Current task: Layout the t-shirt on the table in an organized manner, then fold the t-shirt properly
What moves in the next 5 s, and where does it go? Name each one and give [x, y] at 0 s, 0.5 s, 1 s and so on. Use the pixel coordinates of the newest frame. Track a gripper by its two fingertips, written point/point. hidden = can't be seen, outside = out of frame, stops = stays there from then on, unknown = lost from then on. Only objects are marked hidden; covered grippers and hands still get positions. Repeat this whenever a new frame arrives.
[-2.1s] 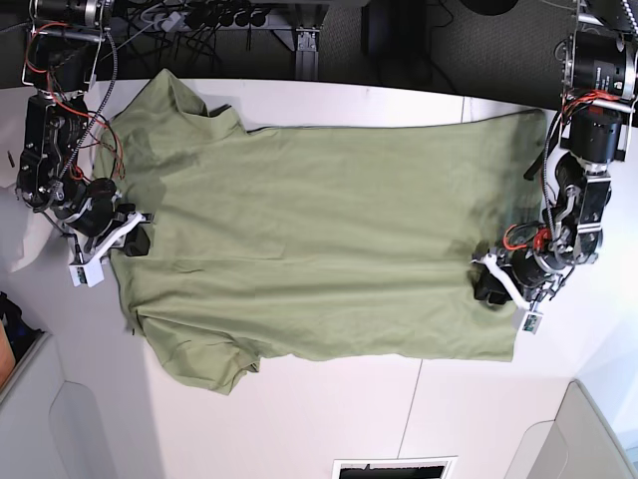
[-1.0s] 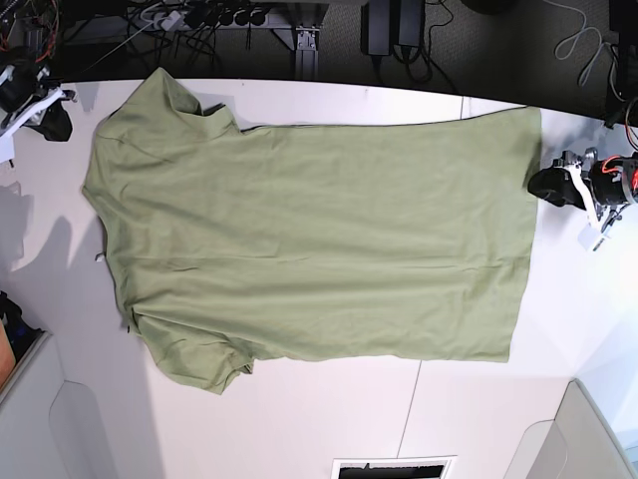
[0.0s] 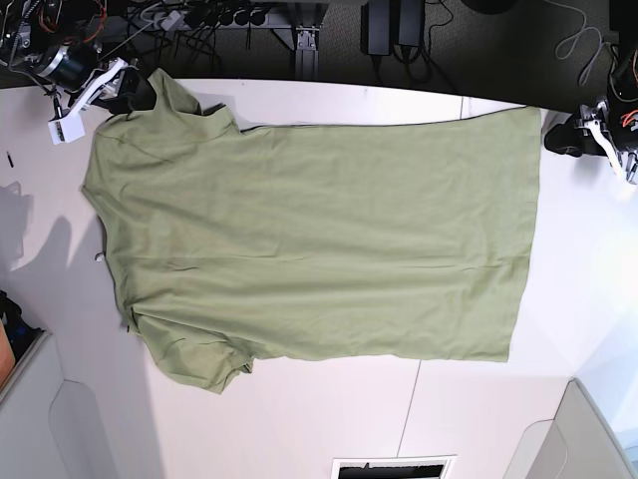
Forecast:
olive green t-shirt: [309, 236] [309, 236] [308, 235] [303, 250] [303, 269] [306, 284] [304, 290] [304, 291] [303, 293] [300, 251] [297, 221]
robot's left gripper: [555, 138]/[539, 131] [533, 125]/[518, 117] [520, 124]/[518, 123] [525, 171]/[524, 170] [529, 209]/[528, 208] [533, 246]/[532, 245] [505, 270]/[490, 262] [511, 309]/[495, 300] [475, 270]/[467, 266] [467, 218]/[460, 212] [469, 172]/[461, 163]
robot's right gripper: [152, 103]/[133, 105] [172, 105]/[153, 108] [160, 111]/[159, 111] [109, 158]/[108, 158] [94, 234]/[94, 234] [129, 290]/[128, 290] [151, 289]/[131, 289] [114, 307]/[111, 307] [142, 261]/[142, 261] [135, 206]/[134, 206] [117, 145]/[116, 145]

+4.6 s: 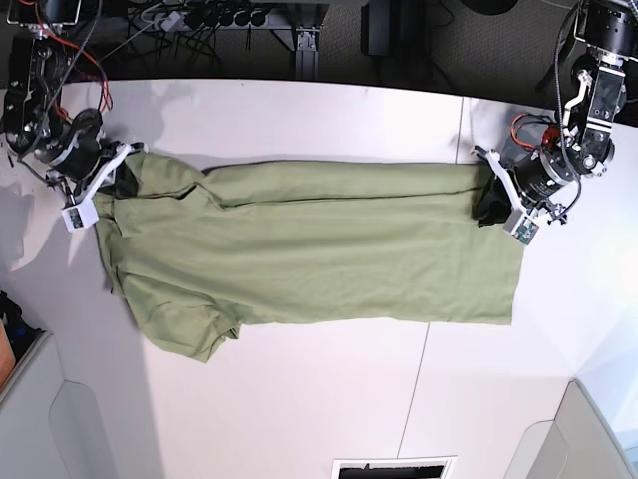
olive green t-shirt: [300, 244] [296, 217] [293, 196] [293, 196] [293, 196] [294, 196] [295, 188] [290, 168] [285, 152] [285, 149] [284, 145]
robot's left gripper: [468, 210]/[461, 204] [473, 176]/[462, 164] [531, 268]/[510, 254] [528, 296]/[510, 292] [502, 286]/[484, 283] [493, 284]/[491, 283] [499, 276]/[496, 275] [522, 217]/[520, 216] [518, 168]/[511, 163] [504, 162]/[492, 152] [504, 163]/[492, 153]
robot's right gripper: [135, 193]/[135, 193] [113, 147]/[113, 147] [95, 224]/[75, 230] [68, 311]/[51, 307] [99, 288]/[77, 282] [148, 285]/[136, 283] [135, 289]/[134, 289] [109, 222]/[108, 222] [116, 183]/[114, 183] [113, 187]/[92, 193] [138, 218]/[118, 221]

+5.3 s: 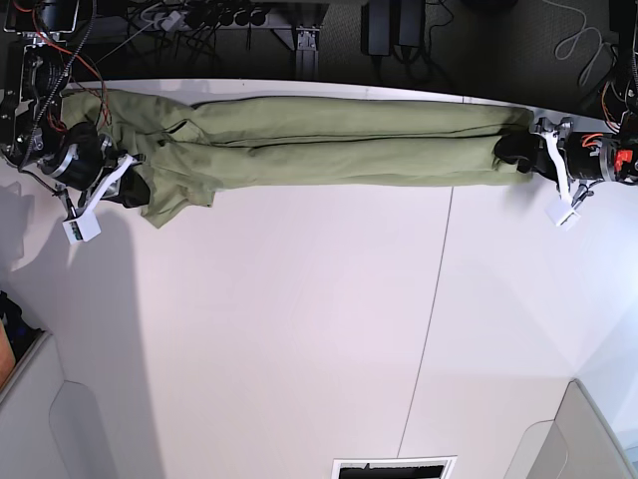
olive green t-shirt: [284, 143] [295, 139] [302, 137] [302, 137] [304, 139] [303, 149] [303, 149] [303, 149] [302, 149] [304, 155] [290, 162]
robot's left gripper: [505, 161]/[493, 151] [508, 160]/[495, 149] [507, 161]/[495, 150] [507, 159]/[494, 148] [506, 161]/[491, 148] [552, 212]/[537, 203] [542, 173]/[527, 169] [534, 159]/[518, 155] [509, 153]/[500, 151] [504, 174]/[502, 173] [476, 192]/[473, 189]
robot's right gripper: [149, 206]/[148, 206] [155, 187]/[154, 187] [152, 130]/[141, 136] [141, 166]/[120, 177] [151, 132]/[151, 132] [150, 155]/[150, 155] [151, 154]/[151, 154] stops

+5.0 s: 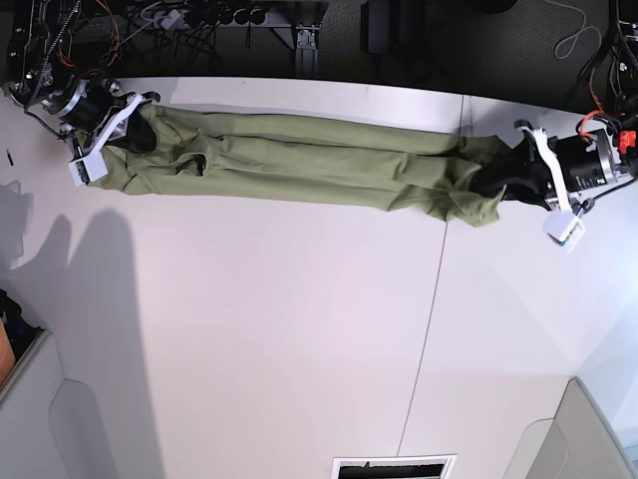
olive green t-shirt: [290, 162] [267, 160] [254, 160] [251, 160] [249, 159] [246, 159] [243, 158] [251, 158] [266, 159] [244, 167] [229, 175]
robot's left gripper: [476, 192]/[473, 189] [341, 152]/[338, 147] [293, 194]/[283, 181] [264, 215]/[245, 189] [315, 220]/[295, 198] [319, 216]/[298, 194] [318, 216]/[297, 194] [318, 216]/[297, 194] [310, 232]/[290, 209] [340, 219]/[320, 197] [398, 195]/[376, 178]
robot's right gripper: [155, 152]/[154, 152] [155, 152]/[154, 152] [155, 150]/[155, 150] [155, 150]/[155, 150] [157, 161]/[157, 161] [97, 190]/[73, 193] [91, 152]/[64, 151] [130, 148]/[104, 148] [132, 147]/[130, 147] [95, 176]/[94, 176] [91, 190]/[89, 190]

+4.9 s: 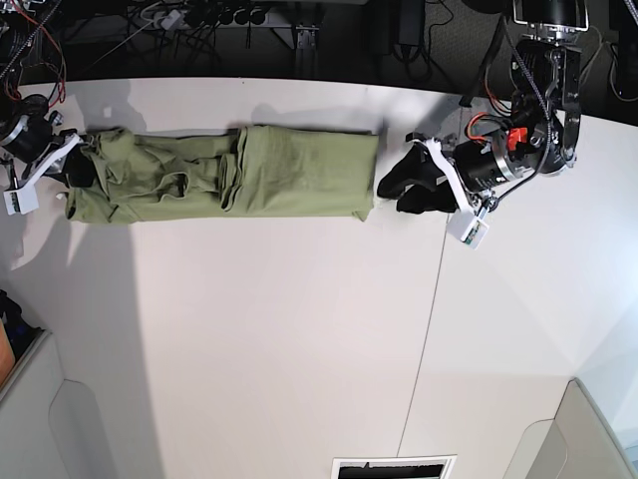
olive green t-shirt: [225, 174] [246, 178] [267, 182] [288, 187] [289, 172] [290, 174] [296, 169] [301, 174] [306, 182] [321, 182] [335, 180]
robot's left gripper: [393, 212]/[372, 195] [393, 185]/[371, 170] [380, 184]/[359, 170] [378, 186]/[357, 172] [378, 185]/[356, 171] [382, 187]/[360, 173] [445, 228]/[424, 217] [329, 179]/[314, 159] [339, 175]/[325, 161] [354, 230]/[339, 216] [353, 238]/[338, 223]
robot's right gripper: [90, 188]/[88, 188] [111, 211]/[109, 211] [248, 206]/[247, 207] [355, 167]/[337, 182] [380, 194]/[357, 217] [323, 191]/[323, 191] [333, 233]/[333, 233] [280, 279]/[280, 279] [268, 242]/[268, 242] [286, 175]/[286, 175] [274, 177]/[274, 177]

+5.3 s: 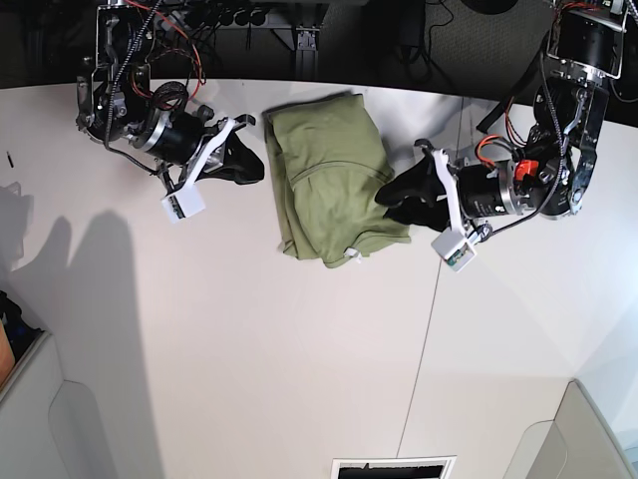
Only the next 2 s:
robot's left gripper: [385, 214]/[372, 196] [467, 178]/[452, 165] [504, 122]/[489, 110] [510, 33]/[494, 21] outside
robot's right gripper: [263, 179]/[263, 179] [317, 142]/[317, 142] [282, 128]/[282, 128] [247, 31]/[246, 32] outside

